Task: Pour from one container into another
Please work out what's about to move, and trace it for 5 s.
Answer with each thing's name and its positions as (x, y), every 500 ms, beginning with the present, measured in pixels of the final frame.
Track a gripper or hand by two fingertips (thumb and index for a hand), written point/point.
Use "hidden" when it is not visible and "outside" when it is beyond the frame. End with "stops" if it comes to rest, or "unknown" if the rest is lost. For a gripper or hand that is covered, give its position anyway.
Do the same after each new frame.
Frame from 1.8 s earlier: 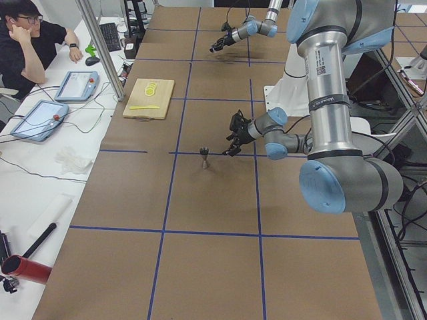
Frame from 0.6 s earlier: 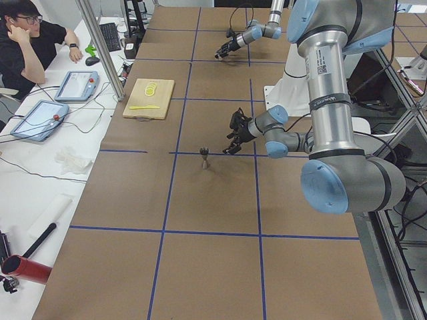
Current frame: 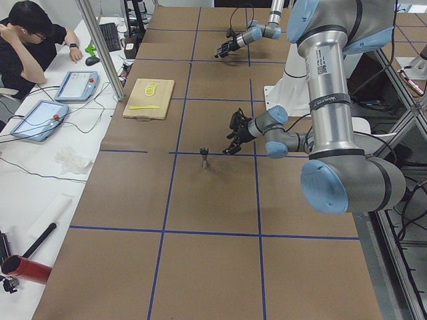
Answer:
hand on the left: (9, 26)/(1, 25) (14, 29)/(15, 27) (11, 29)/(11, 26) (10, 28)/(7, 26) (11, 25)/(6, 25) (30, 30)/(28, 32) (80, 47)/(88, 49) (84, 47)/(93, 50) (82, 46)/(91, 50) (80, 45)/(89, 49) (78, 44)/(86, 49)
hand on the right: (71, 59)/(76, 63) (71, 59)/(76, 63) (71, 59)/(76, 63) (71, 59)/(76, 63) (71, 59)/(76, 63) (70, 59)/(75, 63) (67, 58)/(71, 62) (58, 54)/(61, 59) (56, 53)/(58, 58) (54, 51)/(56, 58) (55, 49)/(57, 56)
robot's left gripper: (224, 152)/(228, 139) (224, 152)/(227, 139) (224, 151)/(227, 138) (224, 151)/(228, 137) (226, 148)/(230, 134) (231, 146)/(236, 132) (235, 148)/(240, 135) (236, 149)/(242, 135) (243, 141)/(249, 126) (244, 139)/(252, 123) (219, 149)/(229, 133)
robot's right gripper: (216, 58)/(217, 52) (216, 58)/(217, 52) (216, 58)/(217, 51) (216, 57)/(217, 50) (219, 56)/(220, 49) (226, 52)/(227, 46) (235, 50)/(235, 45) (245, 39)/(246, 33) (243, 26)/(243, 20) (235, 18)/(233, 10) (225, 10)/(222, 3)

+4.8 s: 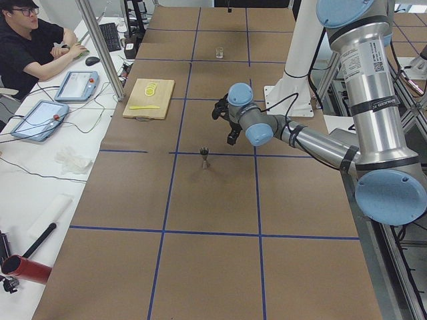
hand on the left: (79, 44)/(87, 49) (77, 44)/(84, 47) (74, 43)/(81, 45) stops
hand on the right: (53, 50)/(54, 58) (58, 47)/(62, 51) (64, 44)/(70, 44) (69, 41)/(76, 39) stops
robot's left gripper: (231, 144)/(240, 128) (193, 161)/(204, 146) (154, 174)/(167, 160) (144, 195)/(158, 178) (154, 220)/(167, 201) (157, 225)/(169, 205) (160, 228)/(172, 207) (158, 231)/(168, 209) (160, 232)/(168, 208) stops
robot's right gripper: (229, 13)/(226, 5) (217, 7)/outside (213, 4)/outside (213, 0)/outside (209, 1)/outside (209, 6)/(209, 1) (211, 8)/(212, 4) stops

